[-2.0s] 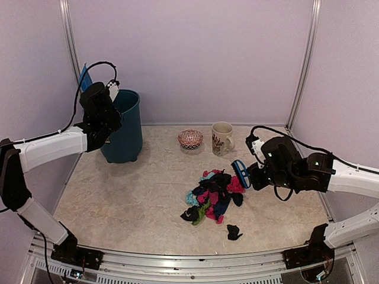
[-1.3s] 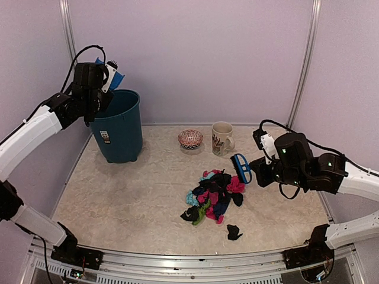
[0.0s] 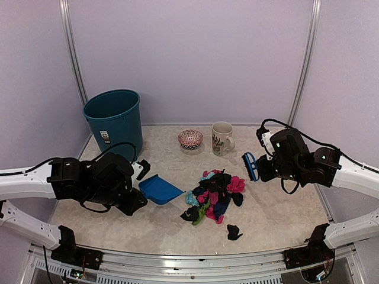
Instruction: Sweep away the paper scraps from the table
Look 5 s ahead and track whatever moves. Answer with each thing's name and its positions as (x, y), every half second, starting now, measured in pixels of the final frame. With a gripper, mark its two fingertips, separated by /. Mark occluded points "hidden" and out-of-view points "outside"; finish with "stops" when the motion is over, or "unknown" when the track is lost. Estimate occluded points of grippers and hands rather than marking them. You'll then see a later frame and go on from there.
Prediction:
blue dustpan: (158, 191) (168, 225) (171, 233) (181, 226) (187, 218) (190, 212) (190, 211) (191, 210) (189, 207) (185, 198) (182, 193)
blue hand brush: (252, 166) (252, 166) (248, 168) (233, 162) (217, 170) (203, 182) (202, 184) (201, 185) (203, 183) (205, 177) (214, 160)
green paper scrap: (201, 212) (201, 212) (201, 212) (201, 212) (201, 211) (200, 214) (200, 215) (201, 217) (200, 213) (198, 203) (196, 197)
long pink paper scrap: (214, 215) (214, 215) (214, 215) (214, 215) (214, 215) (213, 218) (213, 221) (214, 226) (213, 227) (210, 225) (210, 225)
large navy paper scrap: (221, 206) (221, 206) (221, 206) (221, 206) (221, 206) (218, 209) (219, 213) (219, 217) (219, 218) (217, 215) (217, 214)
pile of mixed-colour paper scraps: (210, 193) (210, 193) (210, 193) (210, 193) (209, 194) (202, 198) (201, 200) (200, 202) (198, 200) (192, 193) (189, 186)
robot's left gripper: (142, 200)/(145, 202) (150, 233)/(153, 235) (152, 242)/(156, 245) (162, 235)/(165, 238) (166, 227)/(170, 229) (171, 223)/(175, 225) (174, 221)/(177, 223) (174, 220)/(177, 222) (174, 218)/(177, 220) (170, 209)/(173, 211) (167, 205)/(171, 207)
robot's right gripper: (258, 162)/(259, 161) (258, 162)/(259, 161) (253, 163)/(254, 163) (235, 159)/(235, 159) (220, 167)/(220, 166) (208, 180)/(209, 180) (204, 188)/(204, 187) (205, 185)/(205, 184) (207, 180)/(207, 180) (211, 173)/(211, 172) (220, 156)/(221, 155)

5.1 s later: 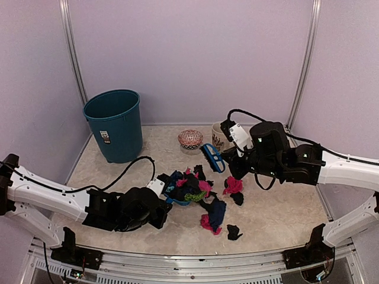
blue dustpan: (182, 192) (178, 183) (172, 165) (157, 135) (135, 115) (115, 99) (106, 99) (99, 96) (100, 94) (100, 93) (101, 87)
blue hand brush: (215, 157) (231, 156) (233, 159) (233, 159) (233, 161) (233, 162) (234, 162) (234, 162) (236, 162) stops
green paper scrap: (195, 196) (192, 186) (190, 168) (173, 135) (149, 113) (125, 95) hidden hidden hidden hidden hidden
pile of mixed-colour paper scraps: (189, 185) (187, 179) (187, 174) (193, 186) stops
robot's left gripper: (167, 204)/(170, 206) (162, 195)/(166, 197) (158, 179)/(162, 181) (143, 150)/(147, 151) (117, 125)/(121, 125) (101, 110)/(105, 111) (92, 106)/(96, 107) (93, 107)/(96, 109) (95, 106)/(97, 109) (94, 100)/(96, 104) (94, 102)/(96, 105)
robot's right gripper: (222, 155)/(223, 155) (238, 155)/(239, 154) (240, 158)/(241, 158) (240, 159)/(241, 158) (240, 159)/(241, 159) (240, 161)/(241, 161) (240, 161)/(241, 160) (241, 160)/(242, 160) (244, 162)/(245, 162) (247, 160)/(248, 160) (247, 162)/(248, 162)

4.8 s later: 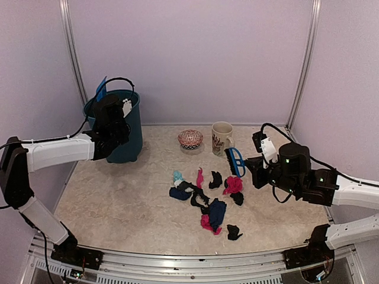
blue dustpan: (103, 96) (100, 76) (113, 69) (130, 90) (131, 108) (136, 123) (144, 131) (161, 145) (171, 159) (170, 165) (169, 167)
blue hand brush: (237, 162) (238, 162) (232, 164) (208, 169) (181, 174) (173, 179) (180, 183) (199, 189) (219, 181) (220, 197) (223, 219)
large navy paper scrap: (217, 214) (217, 214) (217, 214) (217, 214) (217, 214) (217, 214) (217, 214) (224, 219) (228, 223) stops
pile of mixed-colour paper scraps: (193, 186) (193, 186) (193, 186) (193, 187) (193, 187) (193, 189) (196, 191) (209, 194) (219, 197) stops
robot's left gripper: (97, 105)/(98, 108) (93, 89)/(95, 92) (100, 81)/(104, 83) (116, 108)/(119, 110) (115, 125)/(119, 126) (120, 138)/(124, 140) (125, 146)/(127, 147) (142, 156)/(144, 158) (152, 172)/(155, 174) (151, 179)/(154, 181) (150, 178)/(153, 180)
robot's right gripper: (246, 161)/(247, 161) (248, 162)/(249, 161) (245, 163)/(246, 163) (220, 165)/(221, 165) (190, 172)/(191, 172) (180, 174)/(181, 174) (190, 179)/(191, 180) (210, 184)/(211, 184) (232, 179)/(233, 179) (236, 182)/(236, 182) (227, 209)/(228, 209)

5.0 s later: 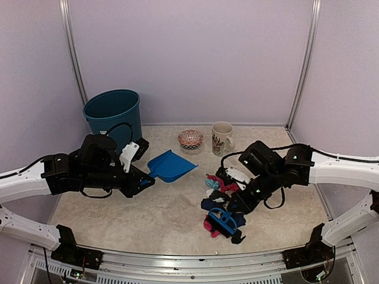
blue dustpan: (169, 167) (171, 184) (178, 205) (184, 222) (193, 228) (199, 225) (201, 222) (200, 219) (200, 216) (194, 214) (187, 215)
blue hand brush: (223, 221) (235, 201) (243, 181) (255, 174) (252, 168) (237, 171) (228, 177) (225, 175) (221, 173) (213, 167) (196, 176)
crumpled pink paper scrap: (235, 185) (236, 184) (236, 182) (237, 182) (237, 182) (234, 184) (226, 188) (221, 191) (215, 194) (211, 193) (208, 194)
long pink paper scrap: (211, 227) (216, 218) (217, 217) (217, 217) (217, 217) (217, 217) (217, 216) (214, 217) (212, 217) (206, 216) (200, 215)
large navy paper scrap: (230, 222) (239, 213) (242, 210) (242, 210) (242, 210) (242, 210) (242, 210) (240, 212) (239, 213) (235, 213) (230, 217)
small black paper scrap: (237, 237) (246, 226) (248, 224) (248, 224) (248, 224) (248, 224) (247, 225) (246, 227) (245, 229) (244, 230) (242, 233)
pile of mixed-colour paper scraps: (220, 195) (221, 192) (221, 192) (221, 192) (221, 192) (220, 192) (217, 193) (213, 196) (208, 199) (203, 199) (198, 201)
robot's left gripper: (150, 179)/(153, 181) (149, 191)/(152, 193) (159, 217)/(162, 219) (165, 236)/(167, 240) (175, 236)/(178, 239) (182, 235)/(185, 238) (184, 231)/(187, 234) (184, 225)/(187, 227) (183, 224)/(186, 227) (174, 225)/(177, 227) (170, 226)/(173, 227)
robot's right gripper: (229, 209)/(229, 209) (238, 195)/(239, 194) (255, 165)/(256, 165) (265, 165)/(266, 165) (254, 159)/(255, 159) (239, 167)/(240, 166) (228, 178)/(229, 177) (219, 186)/(219, 186) (220, 178)/(221, 177) (216, 162)/(217, 161) (199, 174)/(199, 173)

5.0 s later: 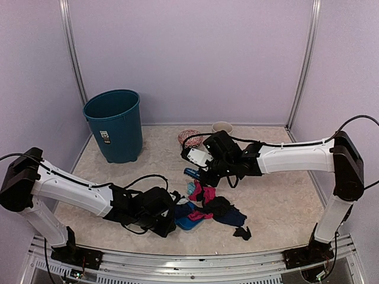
blue dustpan: (187, 215) (189, 211) (189, 208) (189, 207) (189, 207) (189, 206) (185, 202) (174, 193) (166, 182) (165, 168) (160, 147)
blue hand brush: (196, 175) (195, 182) (202, 170) (206, 170) (206, 181) (200, 189) (195, 191) (194, 182) (204, 167) (219, 164) (221, 169)
crumpled pink paper scrap: (208, 193) (208, 195) (212, 189) (211, 187) (207, 188) (199, 193) (190, 193) (183, 182) (183, 172) (184, 176) (181, 174)
long pink paper scrap: (200, 215) (202, 212) (203, 209) (203, 208) (203, 208) (202, 211) (195, 212) (181, 202) (175, 195) (175, 183) (172, 160)
large navy paper scrap: (230, 217) (229, 217) (228, 216) (227, 215) (227, 215) (228, 215) (226, 213) (218, 211) stops
pile of mixed-colour paper scraps: (198, 201) (198, 201) (198, 197) (198, 196) (197, 196) (197, 199) (193, 201) (183, 195) (177, 191) (179, 189) (186, 204)
robot's left gripper: (170, 226)/(173, 227) (173, 222)/(177, 223) (174, 220)/(177, 221) (175, 218)/(179, 220) (175, 218)/(179, 220) (176, 218)/(179, 219) (172, 216)/(175, 218) (159, 205)/(162, 206) (153, 198)/(156, 200) (153, 185)/(157, 186) (150, 163)/(154, 164)
robot's right gripper: (199, 173)/(200, 172) (197, 182)/(198, 181) (202, 175)/(202, 174) (222, 160)/(222, 159) (213, 179)/(214, 178) (200, 190)/(200, 189) (197, 190)/(198, 189) (196, 182)/(196, 181) (208, 166)/(209, 165) (224, 165)/(225, 164) (226, 168)/(227, 168)

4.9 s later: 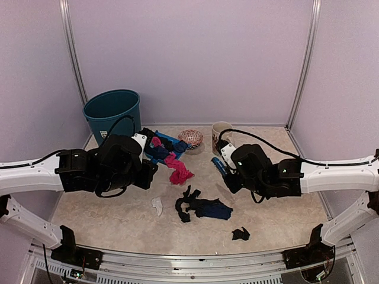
blue dustpan: (161, 149) (152, 127) (127, 105) (110, 93) (109, 97) (103, 95) (100, 95) (99, 93) (96, 89) (95, 80) (106, 74)
long pink paper scrap: (174, 162) (161, 143) (134, 118) (118, 103) (120, 105) hidden hidden hidden hidden hidden hidden
robot's left gripper: (151, 166)/(155, 167) (139, 142)/(143, 143) (113, 115)/(117, 115) (101, 100)/(105, 100) (101, 107)/(105, 107) (96, 107)/(100, 109) (95, 106)/(97, 109) (94, 99)/(95, 103) (90, 99)/(92, 102) (88, 94)/(91, 96) (93, 89)/(97, 91)
robot's right gripper: (226, 168)/(227, 168) (226, 168)/(227, 168) (225, 169)/(226, 168) (225, 169)/(226, 168) (226, 171)/(227, 171) (229, 171)/(230, 170) (230, 168)/(231, 167) (233, 170)/(234, 169) stops

